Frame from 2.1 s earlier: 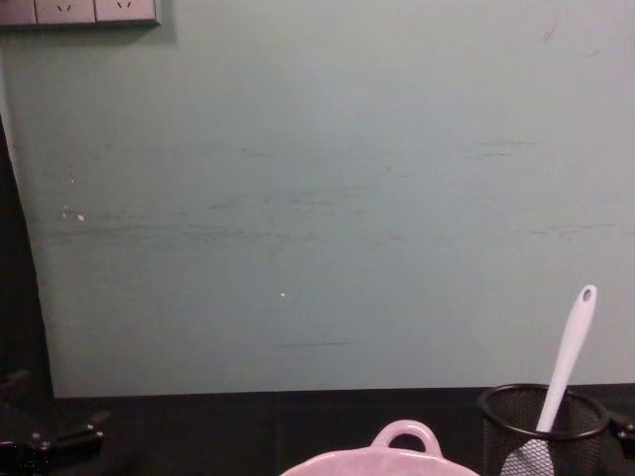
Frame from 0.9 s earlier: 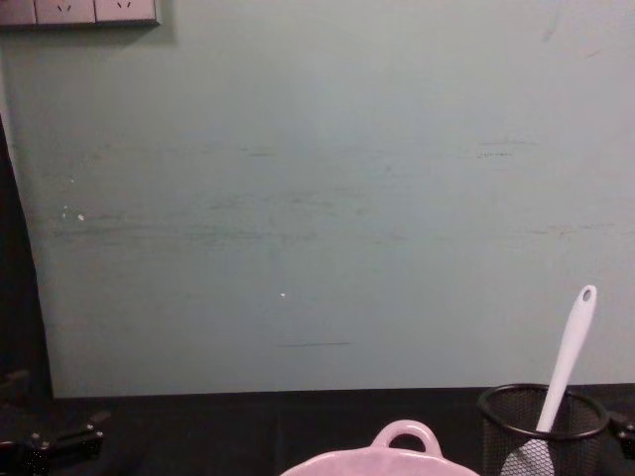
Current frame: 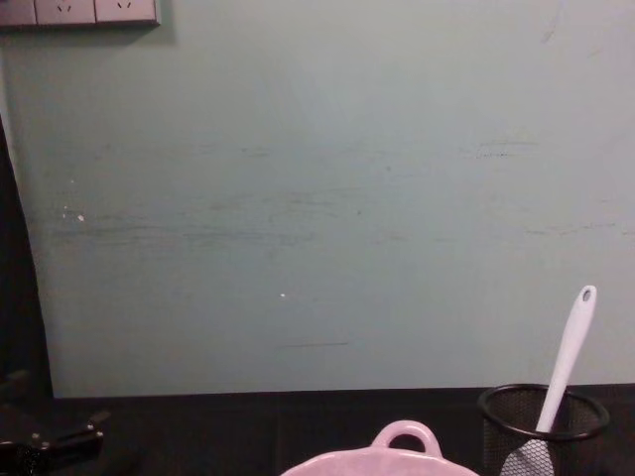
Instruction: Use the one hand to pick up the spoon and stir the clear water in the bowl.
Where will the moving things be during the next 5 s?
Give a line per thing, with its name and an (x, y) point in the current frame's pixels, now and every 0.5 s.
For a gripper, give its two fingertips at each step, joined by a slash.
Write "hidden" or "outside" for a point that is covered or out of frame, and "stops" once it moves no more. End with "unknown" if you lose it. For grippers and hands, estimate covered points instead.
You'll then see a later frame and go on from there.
white silicone spatula: (552, 404) (552, 404) (552, 404) (550, 400) (548, 396) (547, 351) (542, 280) (539, 255) (506, 260) (449, 264) (402, 302)
robot's right gripper: outside (593, 331)/outside (552, 301)/(600, 336) (551, 300)/(583, 332) (564, 316)/(576, 329) (563, 277)/(569, 280) (546, 182)/(554, 183) (540, 166)/(547, 166) (542, 168)/(549, 168) (476, 148)/(483, 148) (368, 241)/(376, 239)

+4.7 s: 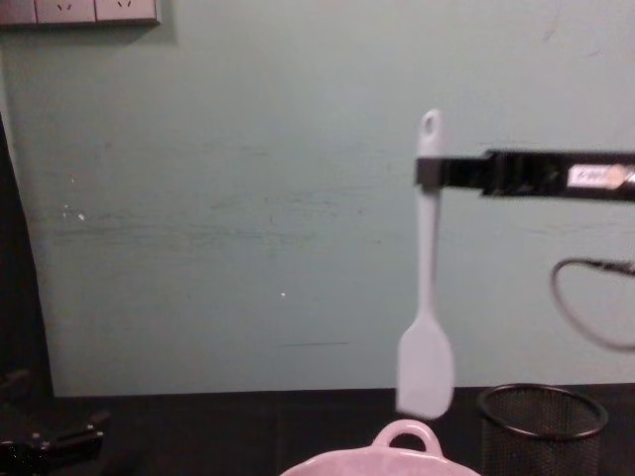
white silicone spatula: (427, 266) (386, 327) (345, 387) (388, 386) (404, 382) (388, 386) (371, 391) (358, 403) (345, 417) (355, 417) (401, 395)
robot's right gripper: (424, 171)/(432, 171) (354, 275)/(361, 273) (330, 310)/(337, 308) (389, 295)/(396, 294) (410, 310)/(417, 307) (337, 328)/(344, 325) (349, 314)/(357, 312) (411, 302)/(419, 301) (371, 325)/(379, 322) (323, 322)/(331, 319) (390, 305)/(397, 304)

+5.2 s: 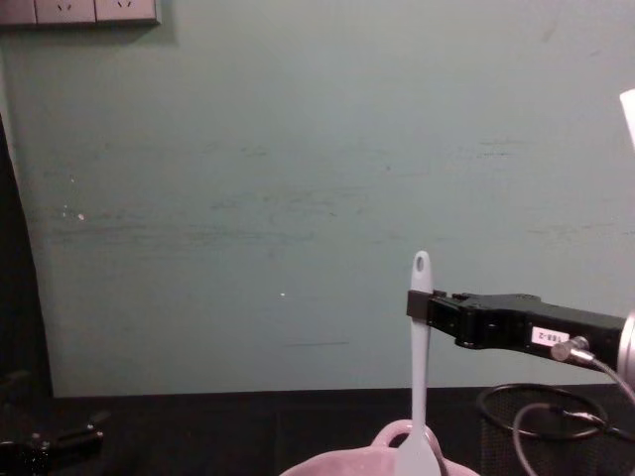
white silicone spatula: (419, 387) (390, 408) (328, 409) (338, 412) (348, 415) (357, 417) (343, 402) (392, 388) (400, 391) (339, 410) (385, 387)
robot's right gripper: (416, 301)/(424, 300) (390, 318)/(398, 315) (325, 317)/(334, 315) (380, 300)/(388, 299) (425, 305)/(433, 304) (350, 324)/(359, 321) (328, 312)/(336, 310) (406, 298)/(414, 297) (406, 308)/(414, 306) (339, 316)/(348, 314) (365, 304)/(374, 303)

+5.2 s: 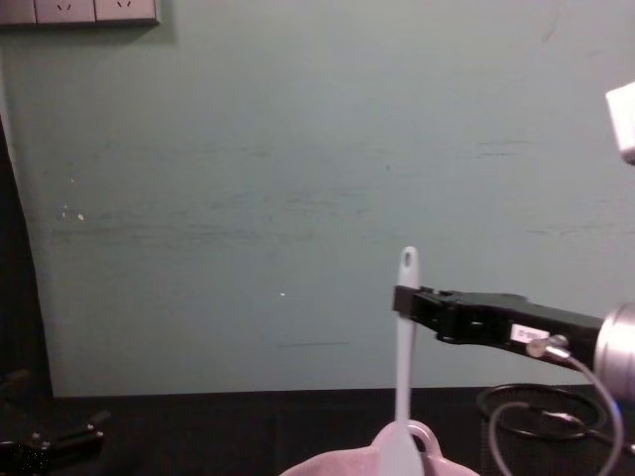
white silicone spatula: (403, 378) (405, 398) (353, 410) (353, 399) (403, 386) (394, 402) (347, 407) (369, 387) (397, 392) (380, 396) (349, 389)
robot's right gripper: (403, 296)/(411, 295) (422, 307)/(430, 306) (342, 323)/(351, 322) (342, 311)/(350, 311) (416, 298)/(424, 298) (404, 313)/(413, 312) (330, 316)/(339, 315) (360, 298)/(368, 297) (413, 297)/(421, 296) (342, 329)/(351, 326) (345, 289)/(354, 288)

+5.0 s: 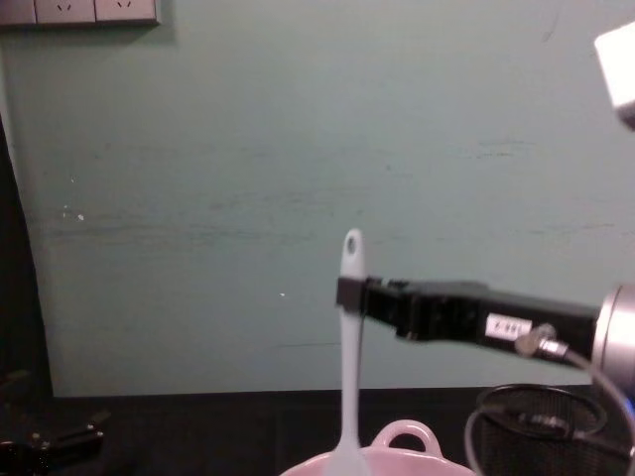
white silicone spatula: (349, 389) (410, 296) (476, 305) (541, 315) (553, 365) (555, 390) (558, 403) stops
robot's right gripper: (345, 289)/(354, 288) (413, 198)/(421, 198) (516, 145)/(523, 146) (561, 207)/(568, 208) (565, 283)/(572, 285) (560, 307)/(568, 310) (560, 328)/(588, 342) (578, 367)/outside outside (628, 411)/outside (613, 423)/outside

